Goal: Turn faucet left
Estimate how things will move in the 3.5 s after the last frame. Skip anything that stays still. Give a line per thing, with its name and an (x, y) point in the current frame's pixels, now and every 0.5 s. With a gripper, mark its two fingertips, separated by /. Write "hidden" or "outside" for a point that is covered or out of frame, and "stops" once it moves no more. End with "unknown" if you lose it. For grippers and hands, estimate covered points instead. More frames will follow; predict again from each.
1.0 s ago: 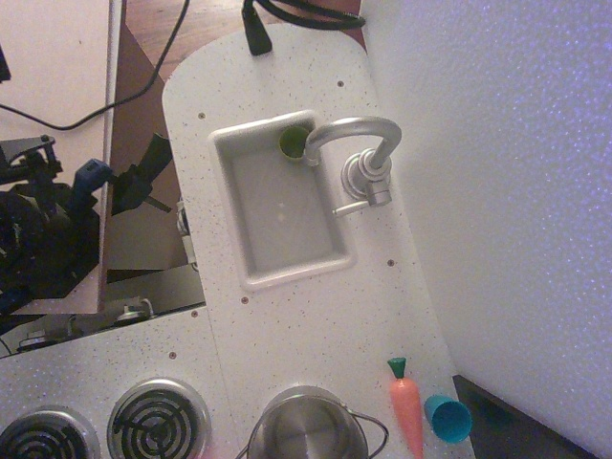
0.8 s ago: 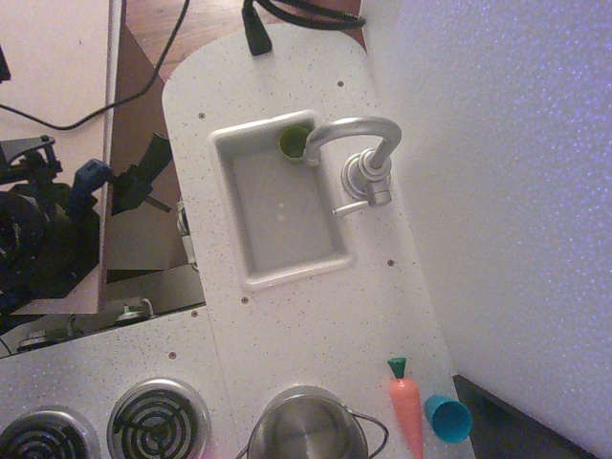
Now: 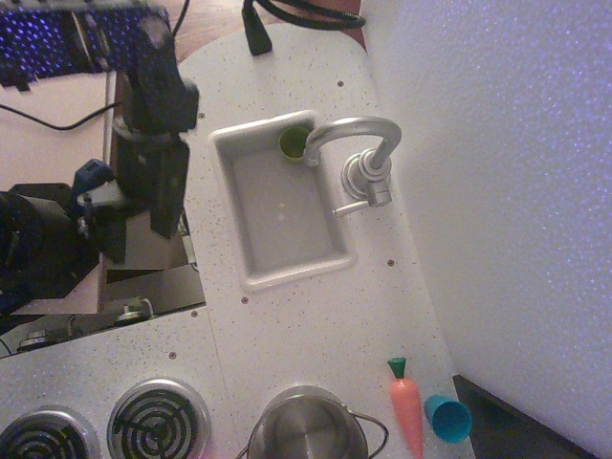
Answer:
silver toy faucet: (361, 156) (361, 156) (361, 156) (361, 156) (361, 156) (366, 144) stops
black robot gripper: (119, 263)/(167, 237) (90, 276)/(133, 251) (93, 290)/(131, 264) (131, 283)/(191, 266) (222, 285)/(269, 270) (258, 281)/(289, 270) (269, 281)/(302, 268) (273, 282)/(304, 270)

